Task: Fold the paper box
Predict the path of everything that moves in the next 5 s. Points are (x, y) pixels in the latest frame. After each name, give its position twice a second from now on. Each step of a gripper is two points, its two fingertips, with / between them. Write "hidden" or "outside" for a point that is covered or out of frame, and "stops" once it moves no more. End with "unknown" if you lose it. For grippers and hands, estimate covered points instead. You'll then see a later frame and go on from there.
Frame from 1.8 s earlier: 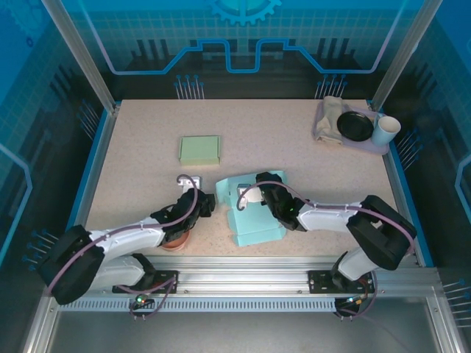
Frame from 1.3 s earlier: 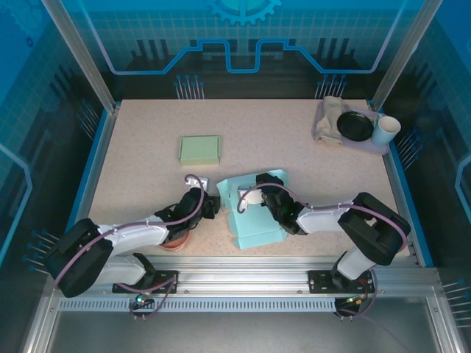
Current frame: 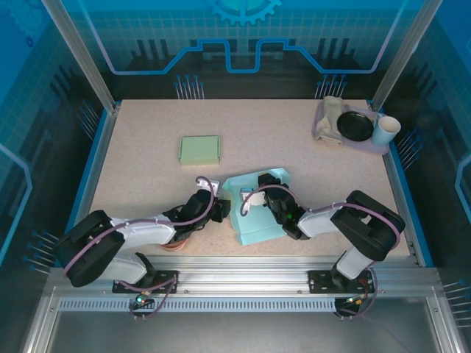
light blue paper box: (257, 204) (257, 204) (257, 204) (256, 202) (256, 202) (255, 202) (252, 200) (250, 199) stops
robot's left gripper: (217, 199)/(227, 202) (220, 200)/(230, 203) (220, 195)/(232, 198) (222, 191)/(235, 195) (224, 187)/(236, 190) (218, 184)/(229, 185) (214, 182)/(219, 181) (217, 183)/(220, 183) (217, 181)/(223, 180) (215, 184)/(224, 183) (213, 186)/(225, 186)

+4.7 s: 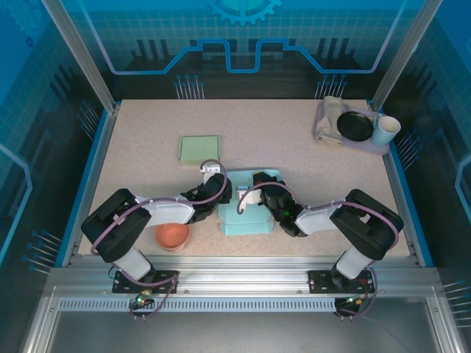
robot's left gripper: (213, 186)/(225, 185) (218, 185)/(225, 185) (223, 179)/(226, 179) (219, 180)/(225, 179) (214, 184)/(226, 184) (218, 188)/(231, 190) (225, 180)/(229, 181) (225, 179)/(226, 179) (222, 178)/(223, 178) (217, 182)/(218, 182) (217, 183)/(219, 183)
robot's right gripper: (256, 174)/(256, 174) (257, 173)/(257, 173) (258, 173)/(258, 173) (256, 173)/(256, 173) (257, 174)/(257, 174) (261, 173)/(261, 173) (260, 173)/(260, 173) (259, 179)/(260, 174) (267, 174)/(274, 161) (282, 150)/(308, 141) (255, 167)/(278, 164)

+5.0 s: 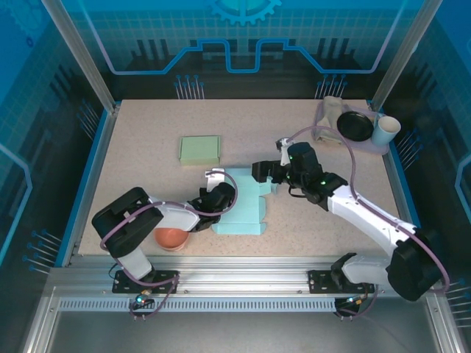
robot's right gripper: (255, 167)/(279, 164) (248, 170)/(270, 172) (239, 169)/(260, 173) (241, 169)/(262, 174) (247, 172)/(270, 175) (241, 174)/(262, 180) (239, 171)/(260, 176) (232, 172)/(252, 176) (252, 187)/(263, 187) (257, 182)/(266, 182) (255, 182)/(263, 182)

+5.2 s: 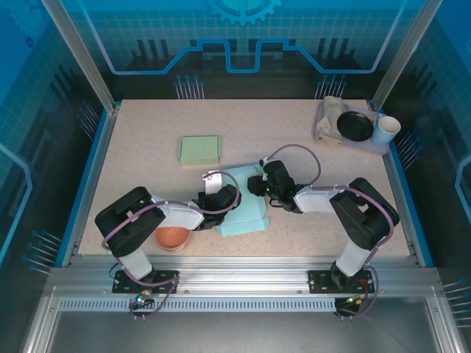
robot's right gripper: (250, 181)/(257, 181) (247, 186)/(255, 185) (266, 181)/(282, 172) (281, 189)/(295, 178) (277, 190)/(290, 179) (285, 184)/(300, 174) (280, 184)/(294, 174) (275, 186)/(287, 175) (270, 186)/(282, 173) (268, 186)/(280, 174) (263, 188)/(274, 176)

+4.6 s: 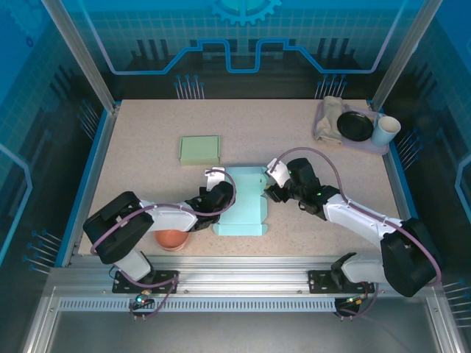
light blue paper box: (241, 200) (241, 200) (242, 199) (241, 197) (233, 196) (235, 199) (231, 196) (232, 201) (233, 203) (238, 203) (243, 202)
robot's left gripper: (218, 183)/(220, 183) (219, 182)/(220, 182) (219, 182)/(220, 182) (217, 180)/(218, 180) (209, 180)/(211, 180) (212, 179)/(213, 179) (208, 177)/(209, 177) (212, 181)/(214, 181) (214, 181)/(216, 181) (217, 182)/(219, 182) (221, 182)/(222, 183)
robot's right gripper: (268, 186)/(280, 174) (262, 188)/(272, 176) (261, 187)/(273, 174) (284, 177)/(301, 166) (275, 189)/(289, 177) (267, 190)/(279, 176) (275, 185)/(288, 172) (269, 189)/(281, 176) (265, 193)/(274, 179) (261, 197)/(269, 183) (259, 196)/(266, 186)

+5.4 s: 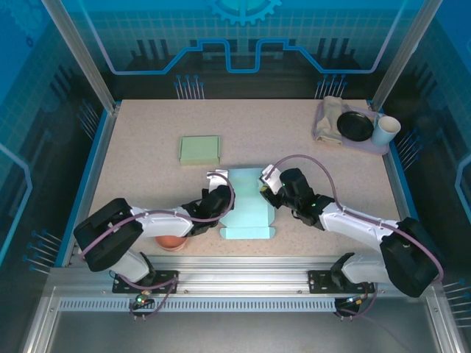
robot's left gripper: (224, 185)/(226, 185) (226, 183)/(228, 183) (222, 187)/(224, 187) (220, 188)/(222, 187) (227, 186)/(229, 186) (217, 187)/(219, 186) (217, 187)/(220, 186) (220, 183)/(222, 182) (224, 156)/(227, 157) (244, 183)/(244, 185) (247, 182)/(246, 188)
robot's right gripper: (264, 188)/(271, 181) (271, 173)/(276, 171) (266, 175)/(274, 172) (263, 177)/(268, 175) (272, 174)/(277, 173) (261, 178)/(275, 173) (261, 175)/(269, 172) (266, 176)/(279, 173) (305, 176)/(326, 176) (312, 183)/(333, 182) (313, 184)/(334, 184)

